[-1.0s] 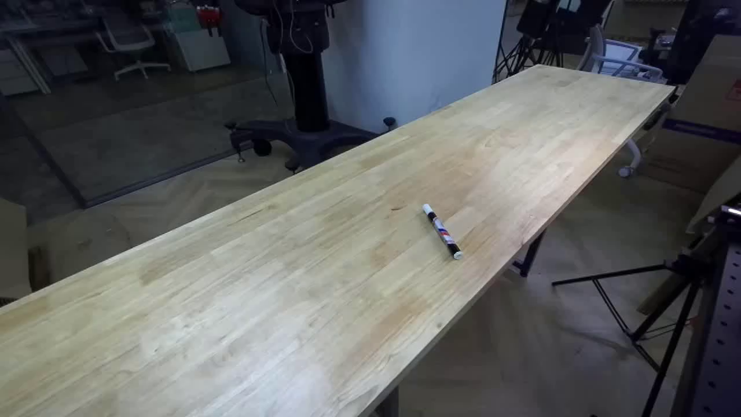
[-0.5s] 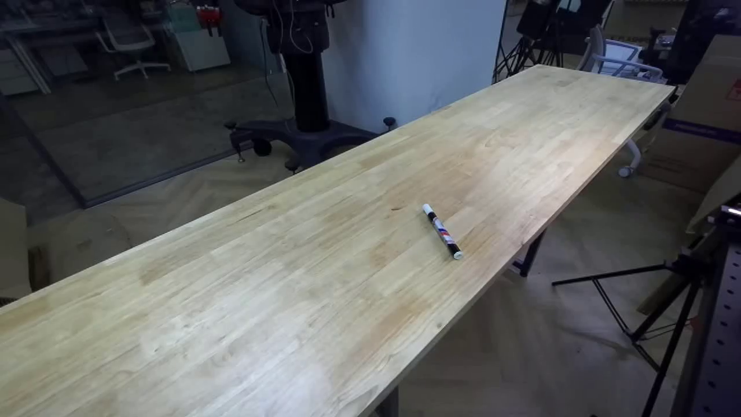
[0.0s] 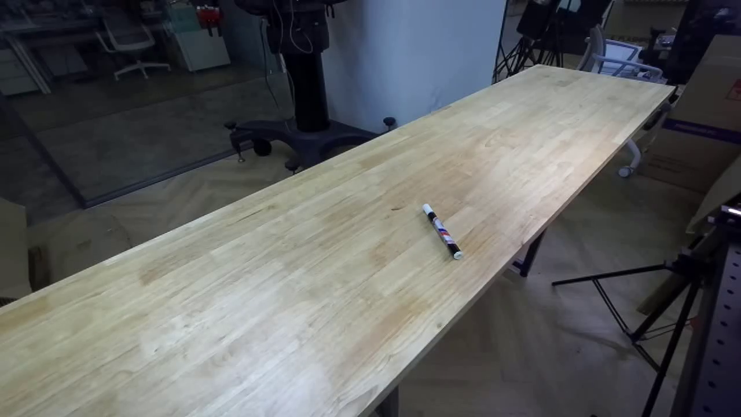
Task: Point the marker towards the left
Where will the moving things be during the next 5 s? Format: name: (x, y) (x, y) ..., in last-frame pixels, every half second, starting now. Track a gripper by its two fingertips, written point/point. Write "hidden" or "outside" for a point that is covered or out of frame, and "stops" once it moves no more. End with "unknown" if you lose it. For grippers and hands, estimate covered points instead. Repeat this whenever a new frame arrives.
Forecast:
gripper: (581, 19)/(530, 28) (559, 37)/(507, 45) (519, 90)/(470, 104) (476, 137)/(424, 144) (479, 181)/(429, 189) (482, 183)/(432, 192) (485, 203)/(439, 214) (475, 218)/(433, 230) (462, 229)/(434, 238) (446, 230)/(438, 232) (440, 221)/(433, 224)

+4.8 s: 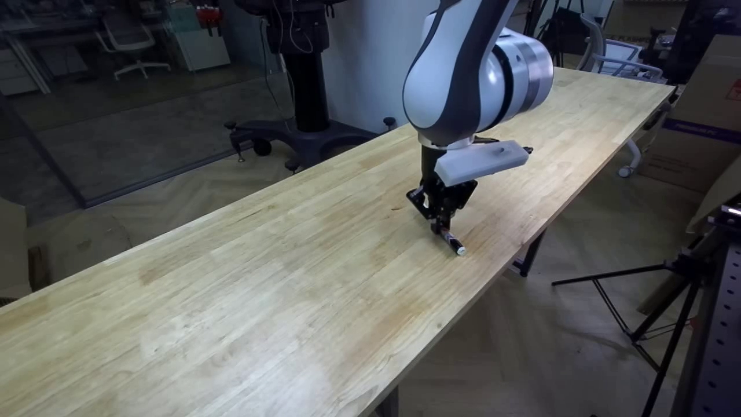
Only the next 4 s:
black marker with white cap: (442, 231) (431, 202) (424, 189) (427, 184) (425, 185) (421, 193) (418, 200) stops
gripper: (444, 228)/(437, 231) (432, 200)/(426, 204) (425, 188)/(423, 193) (428, 184)/(429, 189) (425, 185)/(428, 189) (419, 194)/(422, 198) (419, 195)/(424, 203) (418, 188)/(428, 207) unknown

